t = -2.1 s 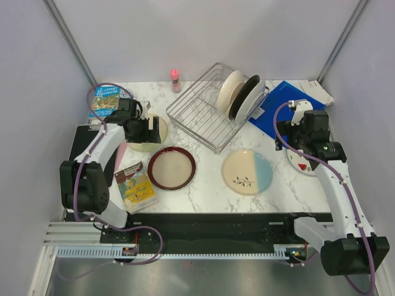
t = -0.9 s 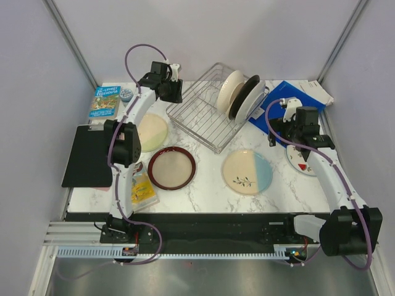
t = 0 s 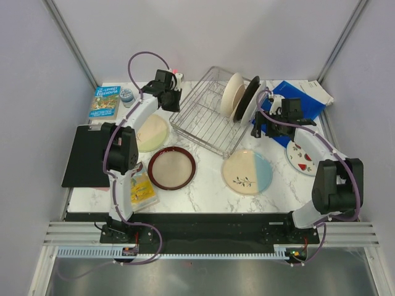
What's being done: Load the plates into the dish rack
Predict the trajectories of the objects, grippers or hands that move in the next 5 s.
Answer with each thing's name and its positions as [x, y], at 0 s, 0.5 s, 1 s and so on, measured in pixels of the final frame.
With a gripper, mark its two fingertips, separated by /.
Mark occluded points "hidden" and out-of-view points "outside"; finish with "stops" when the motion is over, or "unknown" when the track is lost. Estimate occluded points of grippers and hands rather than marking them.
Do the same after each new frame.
wire dish rack: [217, 110] [214, 112] [211, 113] [213, 114] [214, 115] [214, 112] [212, 105] [216, 102] [219, 102] stops
cream and blue plate: [248, 172] [248, 172] [248, 173] [250, 174] [253, 176] stops
plain cream plate: [232, 95] [229, 95] [226, 95] [226, 97] [226, 97] [223, 94] [220, 86] [223, 83] stops
cream and pink plate: [239, 101] [236, 100] [233, 100] [234, 101] [235, 100] [233, 96] [230, 87] [232, 83] stops
black plate: [247, 99] [243, 98] [241, 98] [242, 99] [242, 98] [240, 93] [236, 85] [238, 81] stops
white-backed dark red plate: [253, 104] [250, 103] [247, 103] [248, 103] [249, 102] [246, 96] [242, 86] [244, 82] stops
robot's left gripper: [179, 110]/[179, 110] [175, 113]/[175, 113] [174, 115]/[174, 115] [175, 122]/[175, 122] [176, 123]/[176, 123] [177, 127]/[177, 127] [178, 118]/[178, 118] [183, 117]/[183, 117] [172, 123]/[186, 121] [143, 148]/[157, 146] [146, 160]/[155, 158]
robot's right gripper: [252, 134]/[269, 132] [244, 129]/[257, 129] [236, 125]/[248, 126] [244, 129]/[252, 129] [246, 132]/[246, 132] [247, 125]/[247, 125] [245, 113]/[245, 113] [250, 108]/[250, 108] [249, 110]/[260, 108] [225, 145]/[234, 140] [219, 160]/[226, 157]

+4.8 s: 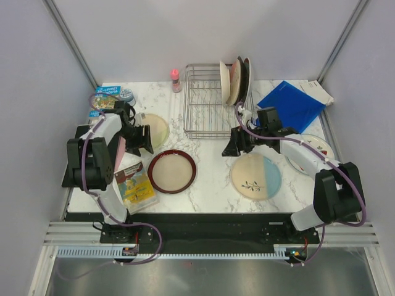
red-rimmed beige plate: [172, 171] [176, 172] [191, 168] [193, 174] [194, 179] [194, 162] [192, 101] [193, 75] [211, 65] [213, 70] [212, 75]
robot's left gripper: [142, 155]/[153, 153] [155, 164]/[157, 163] [170, 166]/[170, 166] [172, 172]/[172, 172] [172, 175]/[172, 175] [172, 169]/[174, 168] [155, 130]/[158, 130] [155, 131]/[159, 130] [159, 134]/[162, 133] [159, 137]/[163, 137] [160, 139]/[163, 138]
robot's right gripper: [223, 154]/[230, 150] [215, 163]/[223, 161] [208, 171]/[216, 170] [206, 172]/[213, 170] [207, 177]/[209, 177] [213, 163]/[213, 163] [209, 95]/[210, 94] [207, 74]/[209, 73] [218, 66]/[220, 66] [219, 71]/[221, 71] [219, 77]/[221, 76]

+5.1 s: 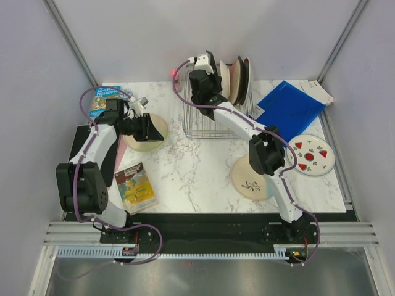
red-rimmed beige plate: [212, 75] [213, 77] [211, 83] [216, 84] stops
cream and green plate: [146, 133] [146, 133] [146, 133] [146, 133] [146, 133] [146, 133] [146, 133] [149, 135] [162, 149] [177, 166] [181, 171]
robot's left gripper: [160, 139]/[163, 138] [160, 139]/[163, 139] [160, 139]/[163, 138] [159, 139]/[163, 138] [132, 132]/[142, 130] [129, 124]/[135, 121] [163, 132]/[163, 132] [162, 140]/[162, 140] [170, 161]/[170, 161] [188, 189]/[188, 189] [156, 146]/[168, 145]
robot's right gripper: [219, 77]/[221, 77] [219, 80]/[221, 80] [217, 87]/[219, 87] [217, 91]/[223, 91] [217, 76]/[231, 73] [192, 148]/[202, 138] [194, 147]/[205, 137] [202, 148]/[213, 139] [209, 153]/[222, 144] [218, 154]/[231, 147] [214, 173]/[227, 168]

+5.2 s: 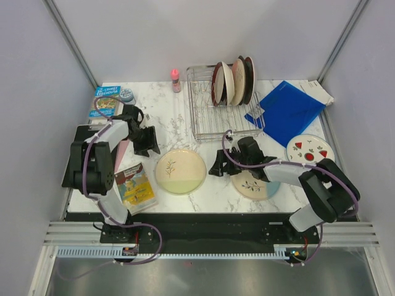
cream and green plate: [181, 171] [184, 172] [188, 172] [190, 171] [190, 176] [191, 179] [196, 173] [198, 132] hidden hidden hidden
robot's left gripper: [150, 155]/[160, 152] [158, 166]/[163, 163] [165, 171]/[165, 171] [167, 162]/[167, 162] [170, 166]/[170, 166] [169, 169]/[169, 169] [173, 170]/[173, 170] [155, 135]/[162, 137] [146, 134]/[160, 133] [146, 137]/[160, 135] [147, 138]/[162, 135]
robot's right gripper: [210, 172]/[221, 170] [200, 165]/[211, 165] [198, 165]/[209, 164] [203, 169]/[213, 167] [203, 174]/[210, 172] [206, 177]/[207, 177] [203, 171]/[204, 171] [205, 121]/[206, 120] [208, 73]/[211, 72] [212, 70]/[214, 69] [211, 70]/[214, 69]

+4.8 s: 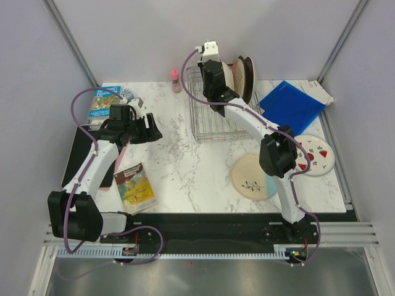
cream and blue plate: [256, 177] [256, 177] [256, 177] [256, 177] [256, 177] [256, 177] [256, 177] [254, 177] [227, 177] [233, 179] [234, 179]
robot's left gripper: [147, 137]/[161, 135] [148, 138]/[162, 136] [149, 140]/[163, 137] [151, 139]/[164, 136] [184, 159]/[197, 159] [216, 170]/[225, 170] [229, 175]/[236, 175] [223, 175]/[229, 175] [200, 176]/[206, 176] [210, 177]/[210, 177] [209, 176]/[209, 176]
robot's right gripper: [212, 63]/[214, 63] [214, 70]/[216, 69] [213, 76]/[215, 76] [210, 80]/[221, 78] [242, 105]/[259, 95] [266, 146]/[278, 145] [269, 153]/[283, 151] [275, 154]/[289, 150] [259, 167]/[266, 166] [251, 171]/[257, 176] [257, 168]/[267, 170]

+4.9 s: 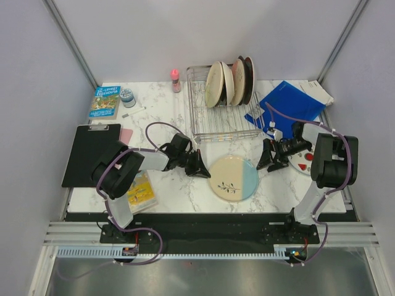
cream and blue plate: [233, 179] [238, 178] [242, 178] [249, 155] [232, 102] hidden hidden hidden [210, 85] stops
robot's left gripper: [209, 176]/[209, 176] [212, 176]/[212, 176] [218, 179]/[218, 179] [207, 172]/[211, 171] [174, 139]/[185, 140] [161, 130]/[174, 131] [161, 135]/[173, 135] [161, 137]/[174, 137] [162, 139]/[174, 139] [165, 142]/[177, 141] [190, 157]/[196, 160]
robot's right gripper: [257, 168]/[267, 170] [249, 173]/[255, 176] [253, 175]/[255, 176] [259, 161]/[260, 160] [248, 96]/[250, 94] [210, 73]/[213, 72] [212, 73]/[214, 73] [209, 80]/[212, 80] [207, 86]/[212, 86] [224, 81]/[243, 76] [297, 139]/[313, 130]

